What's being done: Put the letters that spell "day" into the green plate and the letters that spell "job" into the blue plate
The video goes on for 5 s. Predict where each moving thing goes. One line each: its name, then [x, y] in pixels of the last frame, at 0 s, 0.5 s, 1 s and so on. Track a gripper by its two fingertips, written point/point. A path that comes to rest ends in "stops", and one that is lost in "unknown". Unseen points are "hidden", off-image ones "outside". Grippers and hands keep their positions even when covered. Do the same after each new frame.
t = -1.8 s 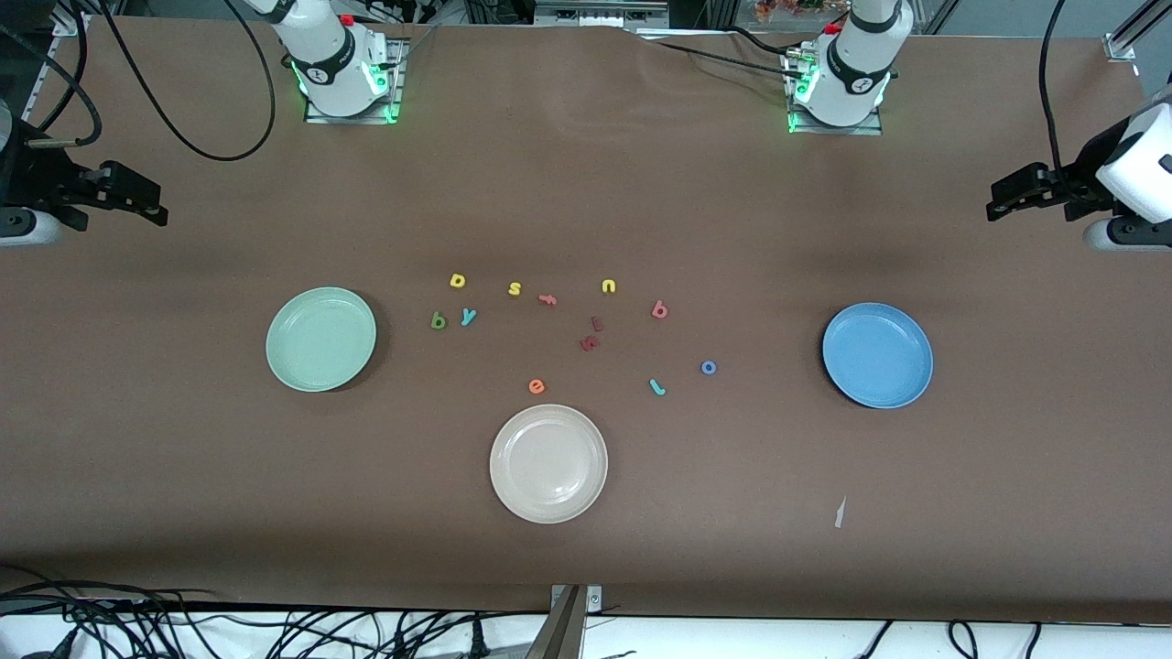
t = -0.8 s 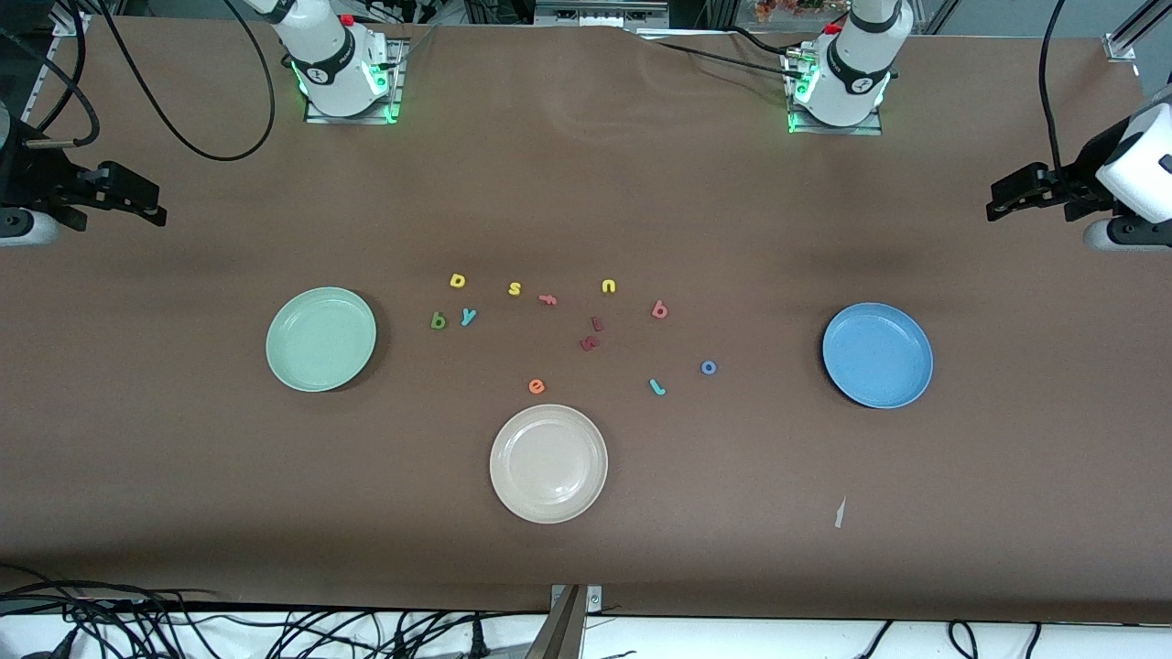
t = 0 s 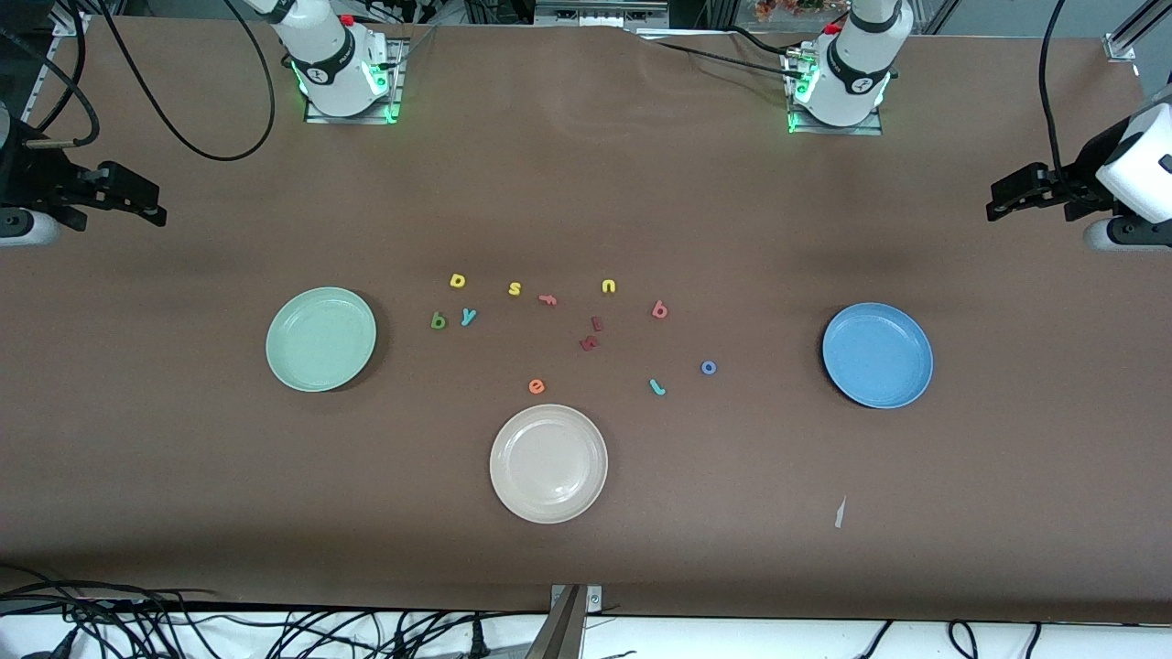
robot's left gripper: [990, 213]/[1063, 213] [990, 213]/[1063, 213] [988, 211]/[1060, 212] [967, 251]/[1035, 252] [878, 288]/[939, 292] [769, 334]/[823, 337] [700, 357]/[749, 356] [685, 358]/[729, 358] stops
robot's right gripper: [88, 224]/[161, 219] [81, 223]/[154, 220] [106, 214]/[174, 211] [189, 191]/[253, 181] [269, 238]/[328, 228] [342, 292]/[394, 289] [394, 304]/[438, 311] [409, 308]/[440, 313] [415, 316]/[446, 320] [421, 324]/[448, 328] [427, 328]/[440, 330]

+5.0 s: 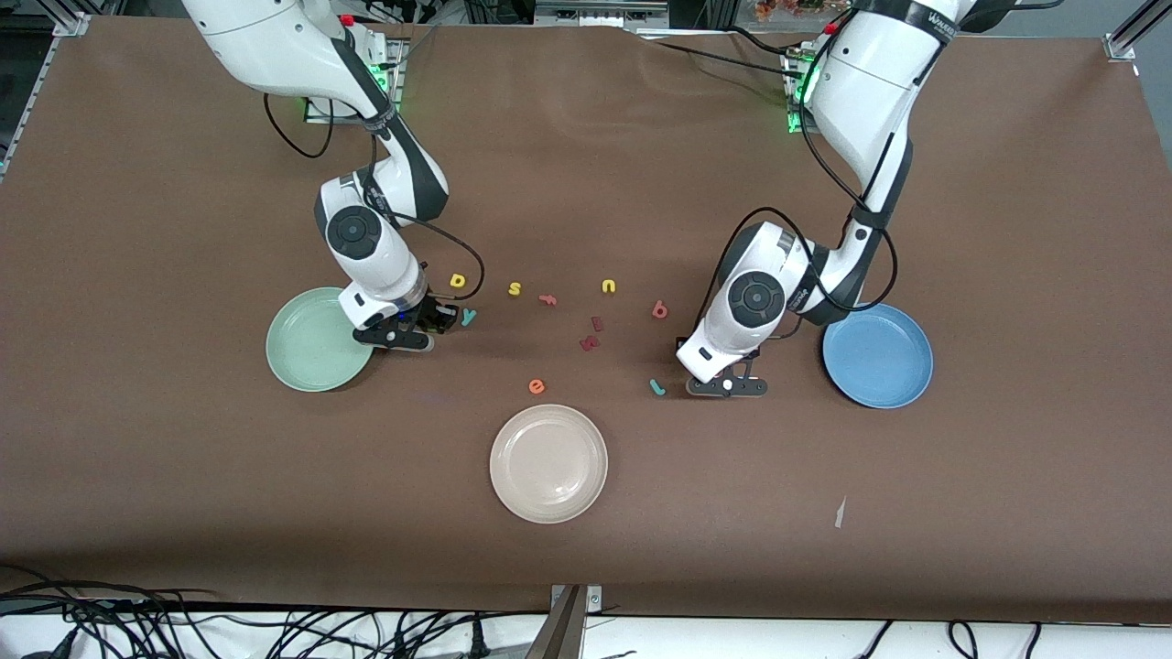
robot's left gripper: [692, 358]/[722, 359] [694, 362]/[721, 363] [698, 365]/[714, 365] [721, 367]/[736, 367] [800, 355]/[815, 357] [857, 334]/[872, 339] [856, 332]/[887, 341] [779, 331]/[831, 339] [682, 313]/[730, 320] [654, 305]/[698, 314] [640, 311]/[678, 318]
robot's right gripper: [426, 329]/[439, 330] [351, 323]/[366, 323] [321, 313]/[339, 313] [334, 298]/[381, 302] [406, 275]/[448, 290] [430, 278]/[467, 291] [445, 282]/[469, 290] [447, 284]/[460, 288] [381, 291]/[396, 293] [333, 327]/[348, 325] [326, 340]/[359, 335]

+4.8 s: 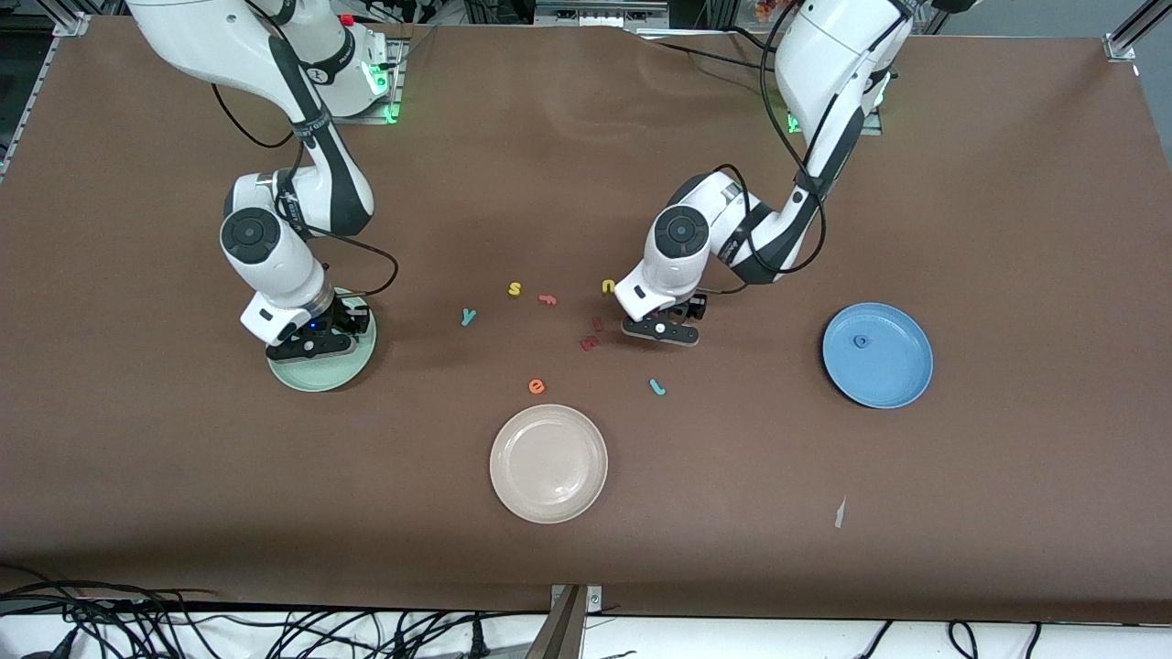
teal letter y: [467, 317] [467, 317] [467, 317] hidden hidden hidden hidden hidden [315, 339] stops
robot's left gripper: [640, 309]/[680, 317] [646, 313]/[673, 318] [651, 314]/[665, 317] [670, 321]/[684, 323] [749, 328]/[765, 333] [853, 339]/[867, 348] [856, 336]/[884, 360] [797, 350]/[845, 368] [710, 365]/[759, 362] [652, 383]/[695, 364] [643, 399]/[680, 373]
robot's right gripper: [332, 342]/[353, 339] [339, 322]/[388, 322] [410, 305]/[451, 318] [442, 313]/[479, 327] [460, 319]/[473, 324] [453, 317]/[460, 320] [372, 322]/[380, 323] [297, 338]/[310, 337] [278, 340]/[327, 336] [219, 320]/[281, 314] [180, 301]/[246, 292]

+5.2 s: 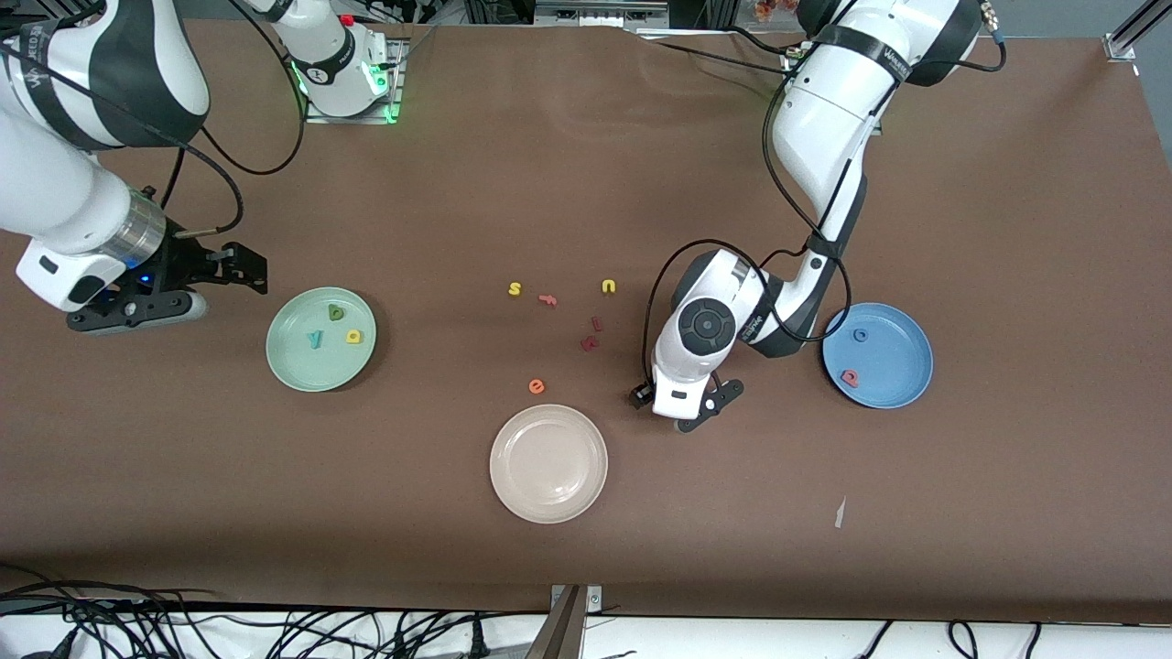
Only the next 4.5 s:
robot's left gripper: [643, 397]/[676, 373] [647, 392]/[666, 378] [654, 389]/[660, 385] [714, 375]/[720, 373] [814, 350]/[822, 351] [844, 335]/[851, 336] [873, 333]/[884, 336] [894, 321]/[945, 332] [948, 290]/[1015, 298] [1024, 262]/[1097, 260]
robot's right gripper: [196, 298]/[260, 288] [148, 262]/[212, 259] [164, 263]/[231, 256] [179, 263]/[247, 254] [187, 258]/[254, 249] [191, 245]/[257, 235] [205, 240]/[271, 228] [136, 240]/[209, 230] [136, 259]/[209, 252] [99, 249]/[170, 247]

